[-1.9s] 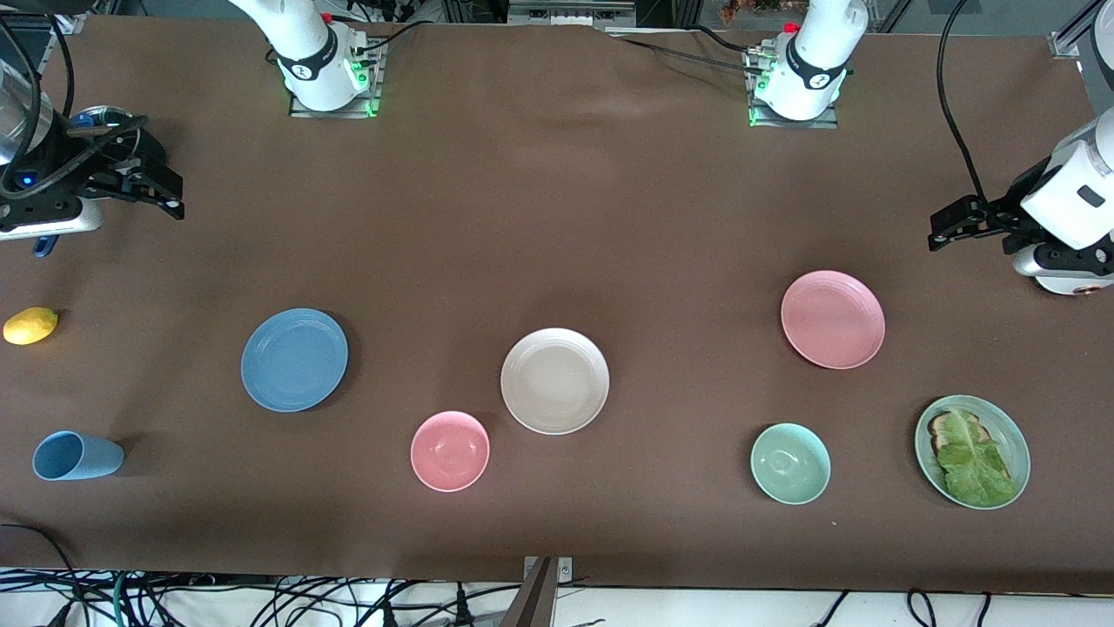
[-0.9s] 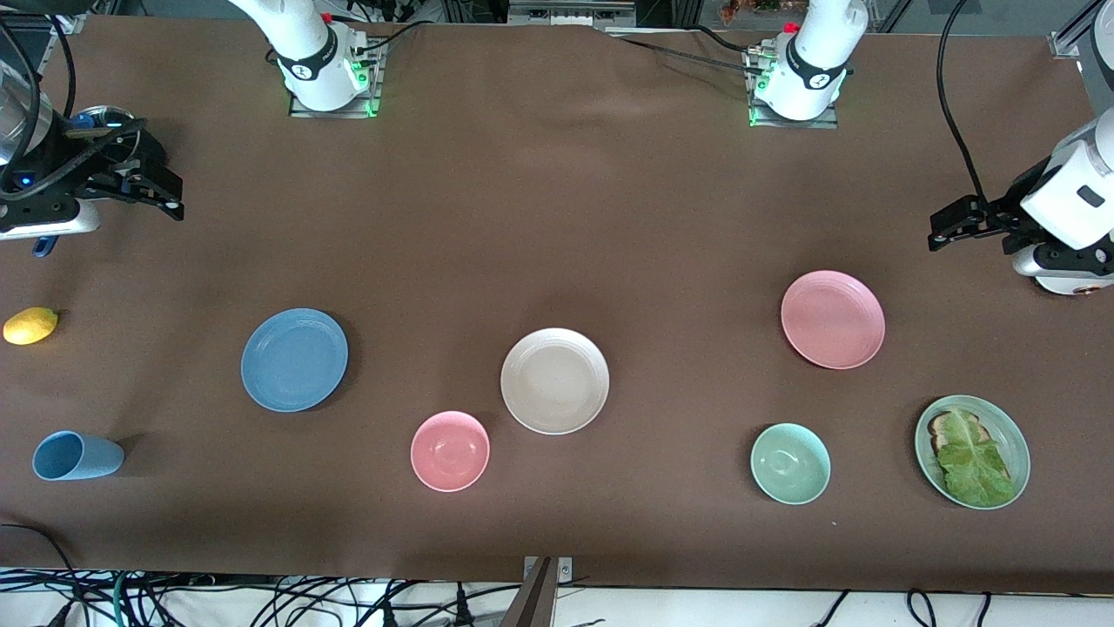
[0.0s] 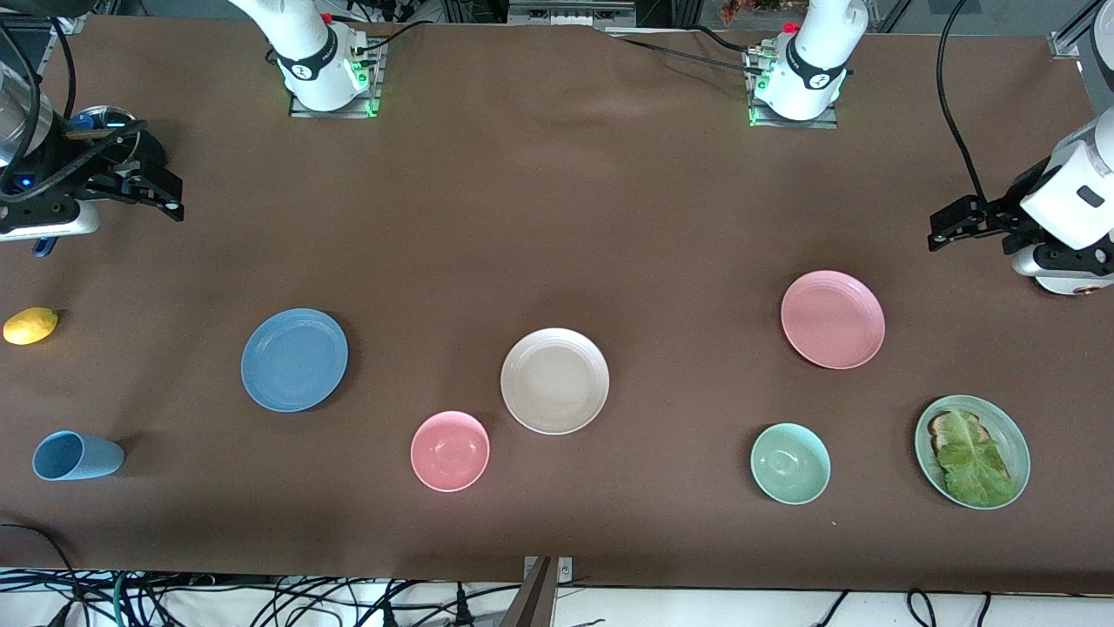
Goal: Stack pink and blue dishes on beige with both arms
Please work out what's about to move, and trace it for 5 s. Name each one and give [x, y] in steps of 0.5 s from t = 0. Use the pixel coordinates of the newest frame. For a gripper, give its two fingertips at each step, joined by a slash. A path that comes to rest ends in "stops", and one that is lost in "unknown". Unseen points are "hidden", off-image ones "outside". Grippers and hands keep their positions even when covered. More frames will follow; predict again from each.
pink plate: [832, 319] [832, 319] [832, 319] [832, 319] [832, 319] [832, 319] [832, 319] [832, 319] [829, 316] [814, 313] [767, 330]
robot's left gripper: [932, 243]/[1001, 246] [932, 243]/[1001, 246] [932, 243]/[1001, 246] [931, 243]/[1000, 247] [927, 262]/[991, 262] [890, 309]/[942, 306] [864, 308]/[910, 311] [857, 304]/[897, 308] [867, 307]/[879, 308] [868, 311]/[870, 311] [821, 316]/[824, 316]

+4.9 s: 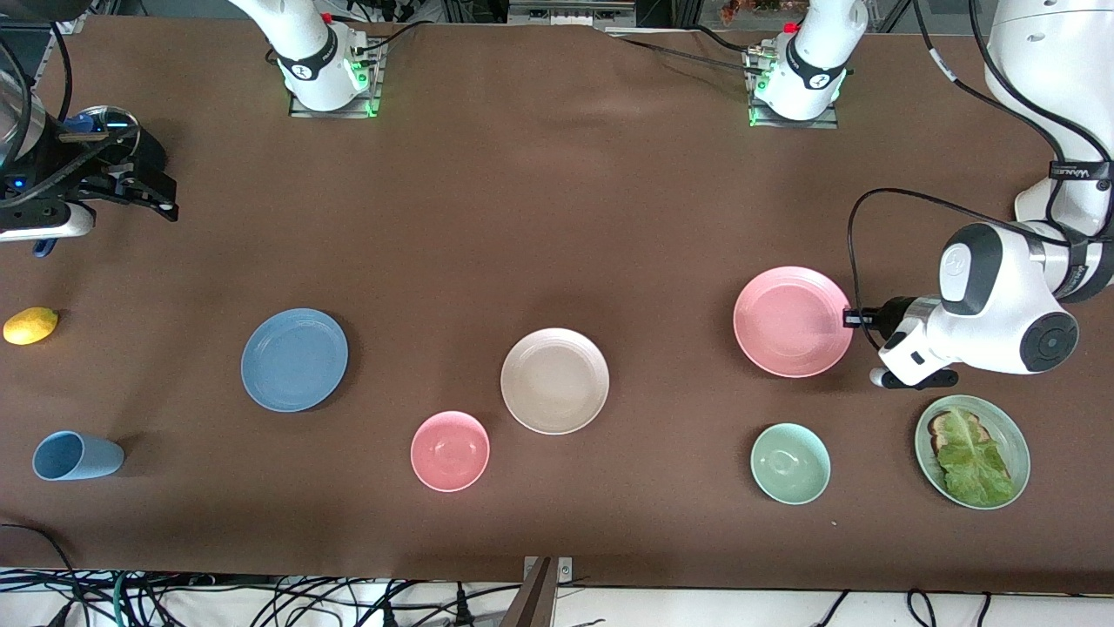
pink plate: [794, 322] [705, 347] [617, 372] [568, 374] [555, 378] stops
robot's left gripper: [844, 314]/[847, 314] [749, 313]/[752, 313] [659, 345]/[662, 344] [597, 344]/[599, 343] [600, 363]/[623, 353] [656, 378]/[696, 356] [746, 369]/[790, 351] [857, 347]/[904, 335] [893, 319]/[949, 314] [944, 279]/[1008, 285] [940, 243]/[1012, 252]
robot's right gripper: [96, 221]/[171, 216] [95, 222]/[171, 217] [84, 222]/[160, 219] [80, 225]/[156, 222] [108, 246]/[181, 242] [138, 290]/[205, 285] [173, 350]/[230, 345] [181, 375]/[231, 368] [205, 383]/[250, 376] [221, 380]/[259, 375] [242, 376]/[248, 375]

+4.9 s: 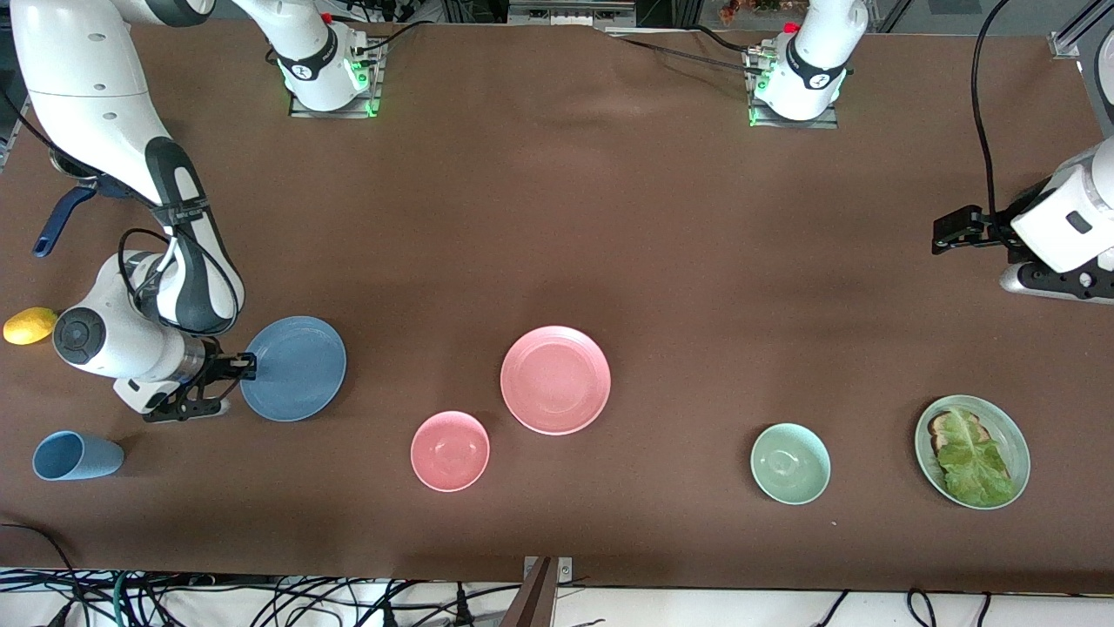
blue plate: [292, 367] [294, 373] [323, 378] [374, 376] [460, 380] [531, 388] [550, 383] stops
robot's left gripper: [937, 246]/[1007, 255] [945, 227]/[1017, 234] [953, 240]/[1024, 247] stops
robot's right gripper: [242, 377]/[249, 376] [235, 381]/[239, 380] [240, 388]/[243, 387] [310, 379]/[312, 379] [397, 377]/[400, 377] [479, 378]/[481, 378] [494, 372]/[497, 372] [501, 369]/[503, 369] [509, 363]/[511, 364] [494, 365]/[513, 369] [443, 368]/[490, 383]

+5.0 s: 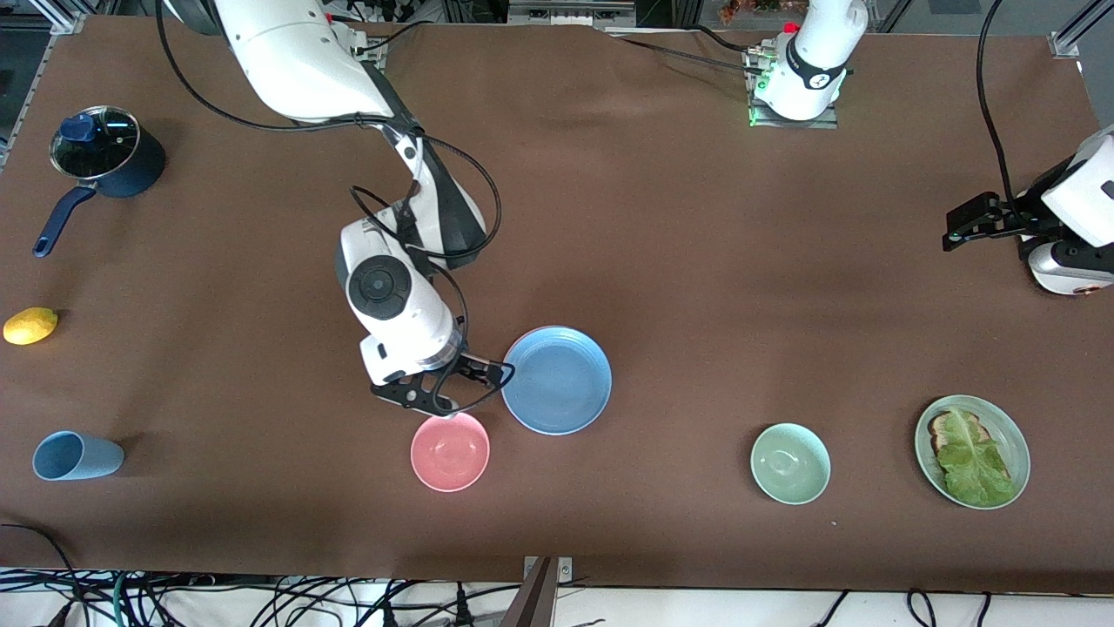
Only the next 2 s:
robot's right gripper: [442, 368]/[489, 383] [308, 328]/[367, 342] [164, 247]/[226, 252] [168, 216]/[235, 217] [150, 224]/[218, 222]

